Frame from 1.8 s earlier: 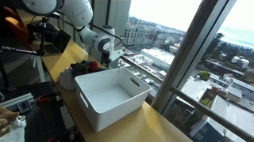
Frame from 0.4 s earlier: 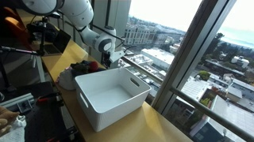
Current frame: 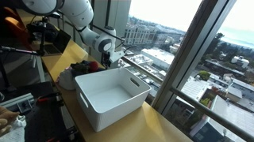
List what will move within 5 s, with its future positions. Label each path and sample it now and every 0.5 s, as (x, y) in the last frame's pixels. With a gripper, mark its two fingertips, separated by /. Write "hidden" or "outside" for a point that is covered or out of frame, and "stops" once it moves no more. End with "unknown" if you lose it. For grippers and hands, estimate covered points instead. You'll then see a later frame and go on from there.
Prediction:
gripper: (109, 67)/(107, 69) (114, 66)/(107, 71) (120, 64)/(112, 68) (119, 67)/(112, 70) (120, 69)/(113, 73) (119, 70)/(116, 72) (118, 71)/(118, 71) (119, 58)/(119, 58) (106, 36)/(106, 37) (96, 57)/(96, 57) (91, 71)/(88, 72)

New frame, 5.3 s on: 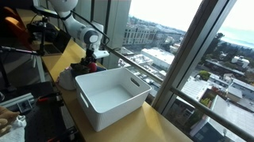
dark blue garment: (90, 69) (90, 69) (90, 69) (89, 70) (90, 70) (91, 69) (96, 66) (108, 60) (123, 45) (138, 42) (132, 48)
olive green cloth: (82, 69) (82, 69) (82, 69) (84, 70) (88, 70) (92, 69) (102, 62) (116, 49) (130, 23) hidden hidden
red ball: (92, 67) (92, 67) (92, 69) (92, 72) (95, 72) (99, 68) (109, 58) (123, 41) (139, 14) hidden hidden
gripper: (91, 68)/(85, 70) (97, 56)/(89, 60) (100, 61)/(92, 64) (96, 72)/(88, 74) (96, 74)/(91, 75) (97, 72)/(97, 72) (109, 59)/(109, 59) (122, 45)/(122, 45) (138, 20)/(138, 20) outside outside

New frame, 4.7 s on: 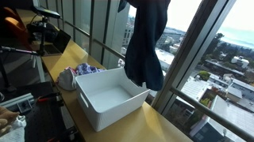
dark blue garment: (146, 45) (121, 52) (121, 69) (112, 84) (111, 90) (113, 93) (112, 90) stops
olive green cloth: hidden hidden (119, 26) (106, 59) (107, 74) (108, 89) (104, 105) stops
red ball: hidden hidden (129, 15) (115, 51) (115, 67) (118, 81) (119, 99) stops
gripper: outside outside (128, 24)/(128, 24) (115, 53)/(115, 53) (115, 68)/(115, 68) (118, 81)/(117, 81) (121, 79)/(115, 82) (112, 62)/(103, 67) (92, 61)/(85, 66) (93, 68)/(85, 72) (94, 71)/(87, 75)

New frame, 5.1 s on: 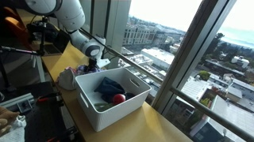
red ball: (119, 99) (119, 99) (119, 99) (119, 100) (118, 101) (118, 102) (118, 103) stops
purple checkered garment: (88, 72) (89, 72) (90, 71) (95, 67) (100, 63) (109, 58) (124, 52) (140, 45) (146, 40) (143, 39) (139, 35)
gripper: (94, 71)/(87, 75) (93, 71)/(87, 74) (91, 71)/(89, 72) (95, 66)/(94, 67) (101, 57)/(101, 58) (116, 42)/(116, 43) (136, 16)/(135, 17) outside outside outside outside

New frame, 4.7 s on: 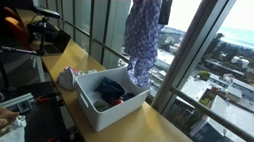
purple checkered garment: (143, 38) (135, 32) (132, 39) (128, 53) (122, 69) (119, 90) stops
gripper: outside outside outside (140, 16)/(138, 18) (131, 41)/(129, 42) (128, 45)/(120, 50) (114, 46)/(105, 52) (102, 57)/(94, 62) (99, 64)/(91, 69) (95, 73)/(87, 78) (96, 75)/(88, 79)

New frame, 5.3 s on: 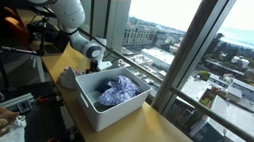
light grey garment: (72, 78) (73, 78) (74, 77) (78, 75) (83, 71) (92, 61) (102, 51) (107, 52) (112, 55) (114, 60) (107, 76)
peach garment: (92, 77) (93, 76) (94, 75) (97, 72) (101, 68) (107, 57) (113, 47) (119, 49) (125, 53) (128, 60) (120, 82)
magenta cloth: (70, 76) (71, 76) (72, 75) (73, 75) (74, 75) stops
gripper: (95, 76)/(89, 79) (93, 76)/(91, 78) (93, 75)/(91, 76) (95, 68)/(93, 69) (98, 60)/(96, 61) (100, 47)/(99, 48) (110, 28)/(108, 30) (126, 3)/(124, 5) outside (128, 36)/(126, 37) (118, 67)/(115, 69)

